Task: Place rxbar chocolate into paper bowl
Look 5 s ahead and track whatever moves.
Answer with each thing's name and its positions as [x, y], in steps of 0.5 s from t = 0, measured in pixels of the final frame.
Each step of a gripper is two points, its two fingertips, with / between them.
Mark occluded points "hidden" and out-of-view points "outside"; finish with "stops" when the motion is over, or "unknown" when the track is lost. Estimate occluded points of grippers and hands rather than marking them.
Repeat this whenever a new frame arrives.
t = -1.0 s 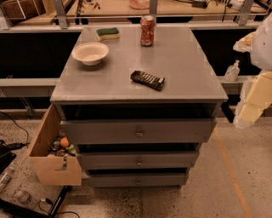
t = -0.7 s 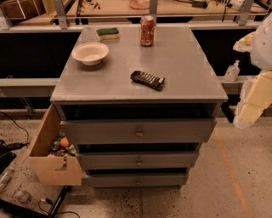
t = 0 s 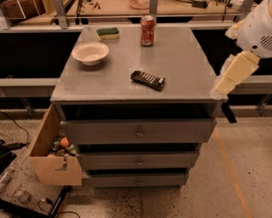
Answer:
robot gripper with cream fingers: [215, 95]/[227, 34] [203, 90]/[220, 36] [191, 84]/[214, 39] [176, 81]/[202, 42] [161, 83]/[184, 47] [150, 86]/[171, 53] [142, 91]/[162, 60] [138, 94]/[157, 65] [136, 95]/[154, 66] [137, 87]/[149, 69] [138, 80]/[143, 71]

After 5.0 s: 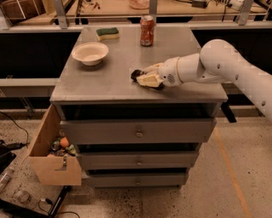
black rxbar chocolate bar: [147, 80] [144, 68] [141, 56] [131, 43] [121, 32] [111, 31] [102, 35] [97, 40] [92, 46] [91, 48] [90, 49]
robot gripper with cream fingers: [138, 80]/[143, 71] [134, 68]/[140, 59] [130, 56]/[136, 47] [120, 43]/[126, 35] [110, 33]/[115, 26] [100, 32]/[106, 24] [92, 35]/[98, 28] [87, 40]/[93, 33] [82, 46]/[88, 38] [80, 48]/[86, 40] [79, 49]/[85, 42]

